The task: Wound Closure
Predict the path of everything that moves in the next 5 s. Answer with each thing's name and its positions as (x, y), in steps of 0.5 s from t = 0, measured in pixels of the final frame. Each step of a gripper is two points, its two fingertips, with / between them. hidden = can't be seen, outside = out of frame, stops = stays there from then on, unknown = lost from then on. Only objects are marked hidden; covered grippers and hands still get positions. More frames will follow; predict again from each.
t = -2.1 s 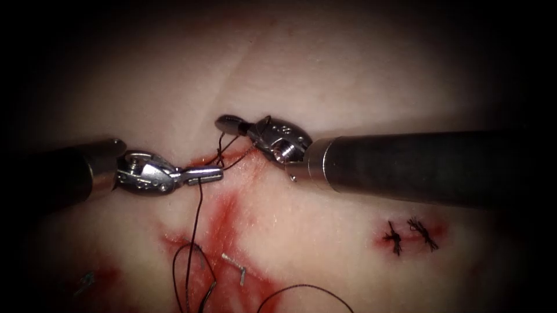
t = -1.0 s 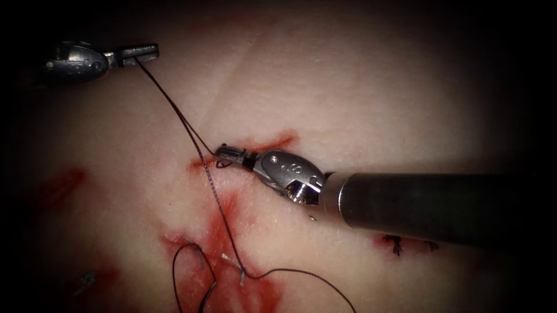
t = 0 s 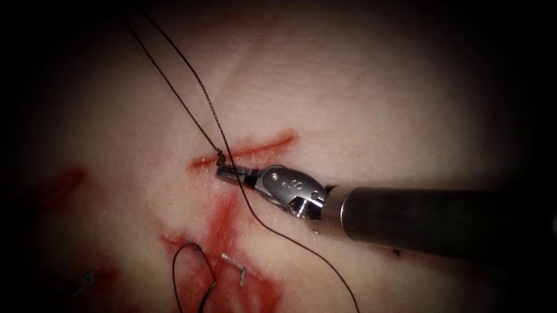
black suture thread: (213, 158) (213, 156) (213, 158) (211, 158) (208, 173) (205, 187) (202, 204) (202, 207) (201, 208) stops
short black thread tail: (225, 172) (228, 178) (229, 179) (231, 182) (232, 182) (233, 183) (234, 183) (235, 177) stops
left gripper: (129, 3)/(131, 10) (124, 1)/(126, 7) (122, 2)/(124, 9) (119, 2)/(122, 9) (118, 3)/(121, 12) (117, 4)/(121, 15) (121, 30)/(124, 41) (119, 25)/(124, 36) (123, 30)/(127, 41) (123, 32)/(127, 44) (123, 35)/(127, 48)
right gripper: (218, 170)/(217, 176) (222, 177)/(220, 182) (224, 177)/(222, 182) (225, 179)/(224, 184) (230, 170)/(227, 191) (235, 162)/(231, 198) (211, 141)/(205, 179) (204, 137)/(199, 175) (191, 136)/(187, 168) (180, 139)/(177, 157) (170, 141)/(168, 146)

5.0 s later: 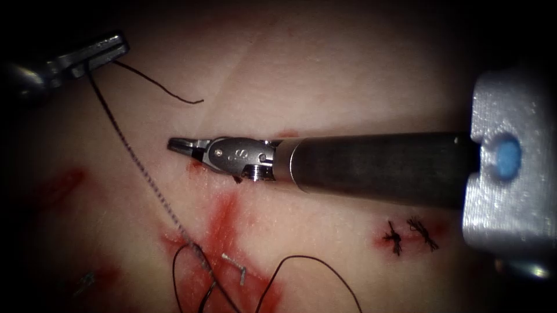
black suture thread: (198, 210) (189, 218) (182, 204) (205, 183) (245, 163) (266, 156) (268, 156) (271, 156) (272, 156) (272, 156) (277, 156)
left gripper: (123, 35)/(127, 48) (87, 70)/(92, 80) (51, 47)/(56, 58) (96, 17)/(100, 28) outside (302, 1)/(303, 9) (295, 7)/(297, 40) (289, 13)/(290, 70) (264, 56)/(267, 113) (228, 124)/(234, 164) (234, 141)/(238, 170)
right gripper: (170, 141)/(168, 146) (234, 127)/(229, 161) (291, 126)/(284, 164) (309, 117)/(300, 155) (379, 79)/(366, 118) (417, 60)/(400, 98) (415, 61)/(398, 99) (413, 62)/(397, 100) (379, 75)/(364, 119) (323, 95)/(311, 150) (313, 107)/(303, 158)

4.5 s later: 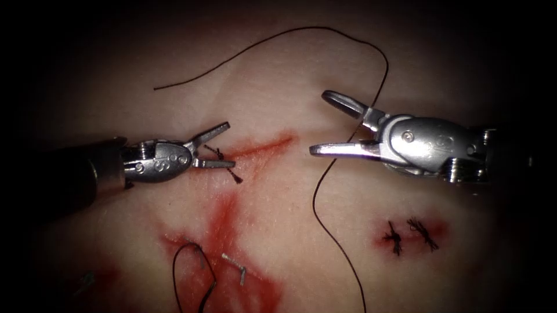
black suture thread: (272, 156) (277, 156) (283, 156) (287, 156) (287, 156) (277, 156) (257, 156) (236, 156) (228, 156) stops
short black thread tail: (237, 178) (236, 179) (236, 179) (234, 178) (223, 175) (217, 169) hidden hidden hidden hidden hidden
left gripper: (228, 124)/(234, 164) (234, 141)/(238, 170) (240, 158)/(242, 175) (243, 171)/(243, 178) (231, 168)/(231, 173) (224, 163)/(225, 168) (221, 161)/(221, 167) stops
right gripper: (323, 95)/(311, 150) (313, 107)/(303, 158) (304, 120)/(295, 166) (294, 129)/(287, 172) (285, 129)/(284, 171) (250, 147)/(256, 185) (225, 148)/(231, 186) (203, 145)/(209, 182) (190, 145)/(195, 183) (182, 149)/(187, 185) (182, 160)/(185, 178)

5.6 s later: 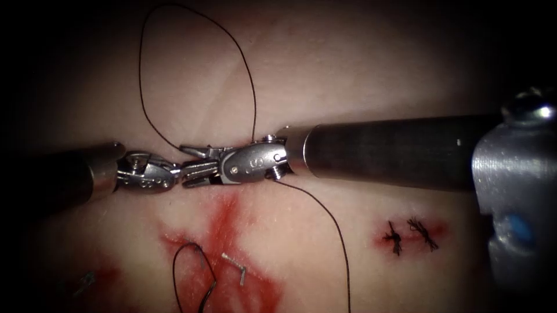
short black thread tail: hidden hidden hidden hidden hidden hidden hidden hidden (96, 123) (100, 139) (82, 149)
left gripper: (217, 163)/(218, 169) (212, 164)/(213, 171) (208, 166)/(209, 173) (205, 169)/(206, 176) (208, 173)/(209, 180) (188, 168)/(189, 175) (153, 156)/(155, 164) (124, 137)/(126, 145) (102, 115)/(107, 130) (91, 104)/(106, 151) (72, 114)/(84, 160)
right gripper: (180, 149)/(184, 185) (179, 148)/(184, 185) (178, 148)/(183, 185) (177, 150)/(182, 185) (173, 162)/(178, 186) (202, 154)/(205, 181) (253, 133)/(252, 171) (281, 119)/(278, 162) (290, 112)/(286, 155) (289, 114)/(285, 156) (287, 116)/(284, 159)

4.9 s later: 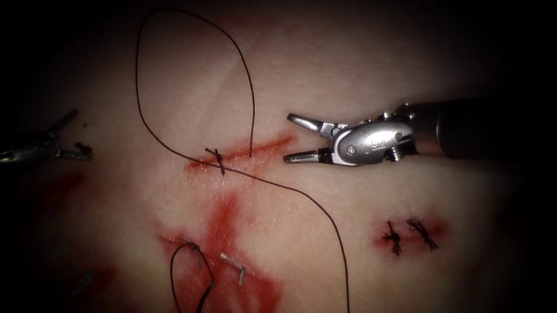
black suture thread: (227, 158) (227, 158) (227, 158) (227, 158) (227, 158) (227, 158) (227, 158) (227, 159) (228, 158) (226, 154) (222, 146)
curved steel needle: (207, 300) (207, 300) (207, 300) (207, 300) (207, 300) (207, 300) (207, 300) (206, 299) (213, 282) (226, 238) (230, 192)
left gripper: (77, 111)/(91, 157) (56, 129)/(64, 170) (82, 157)/(87, 190) (149, 194)/(147, 224) (178, 231)/(166, 259) (208, 268)/(186, 294) (219, 284)/(196, 306) (219, 292)/(204, 306) (215, 266)/(211, 273) (219, 201)/(217, 208) (223, 153)/(224, 161)
right gripper: (287, 116)/(284, 159) (290, 115)/(285, 159) (299, 111)/(294, 156) (310, 109)/(304, 154) (309, 108)/(303, 154) (308, 108)/(302, 153) (306, 110)/(300, 155) (303, 111)/(297, 156) (301, 115)/(296, 160) (299, 114)/(294, 159) (298, 114)/(296, 155)

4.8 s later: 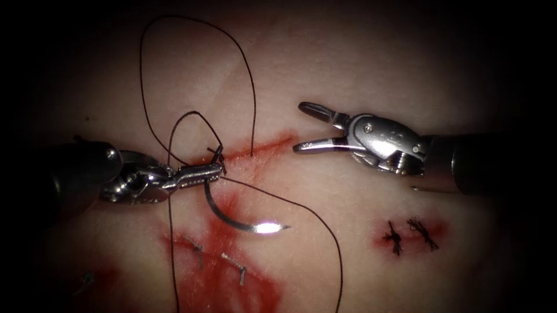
curved steel needle: (229, 205) (231, 171) (254, 225) (257, 223) (259, 221) (261, 222) (262, 221) (267, 213) (263, 188) (257, 185) (257, 185)
left gripper: (222, 167)/(222, 175) (225, 132)/(226, 141) (253, 182)/(252, 190) (256, 181)/(255, 188) (258, 180)/(257, 188) (260, 181)/(259, 189) (263, 178)/(261, 191) (258, 165)/(252, 202) (271, 180)/(250, 214) (276, 187)/(255, 211) (282, 200)/(263, 216)
right gripper: (299, 106)/(293, 149) (297, 126)/(301, 163) (276, 127)/(287, 158) (265, 135)/(277, 166) (256, 140)/(269, 172) (255, 148)/(266, 173) (267, 159)/(269, 168) (268, 150)/(270, 160) (266, 132)/(266, 141) (259, 131)/(259, 139) (258, 131)/(259, 139)

